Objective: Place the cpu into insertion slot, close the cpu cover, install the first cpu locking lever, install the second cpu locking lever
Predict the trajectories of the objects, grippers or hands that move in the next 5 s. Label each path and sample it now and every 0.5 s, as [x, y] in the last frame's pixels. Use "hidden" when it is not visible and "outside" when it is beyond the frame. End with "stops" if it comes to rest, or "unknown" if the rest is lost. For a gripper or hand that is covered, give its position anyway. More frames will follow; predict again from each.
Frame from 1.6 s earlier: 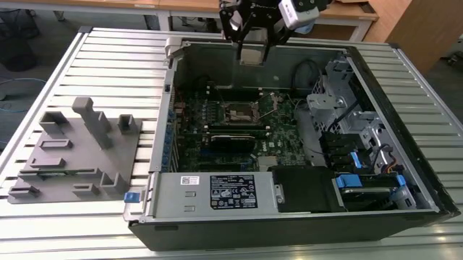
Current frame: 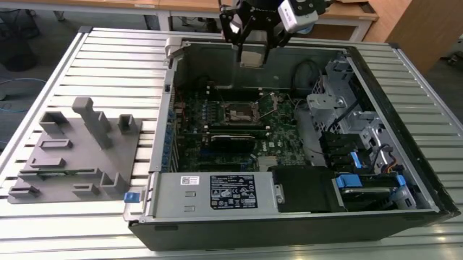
silver CPU chip: [251, 59] [251, 60] [251, 61] [250, 62] [250, 63] [250, 63] [250, 64] [250, 65] stops

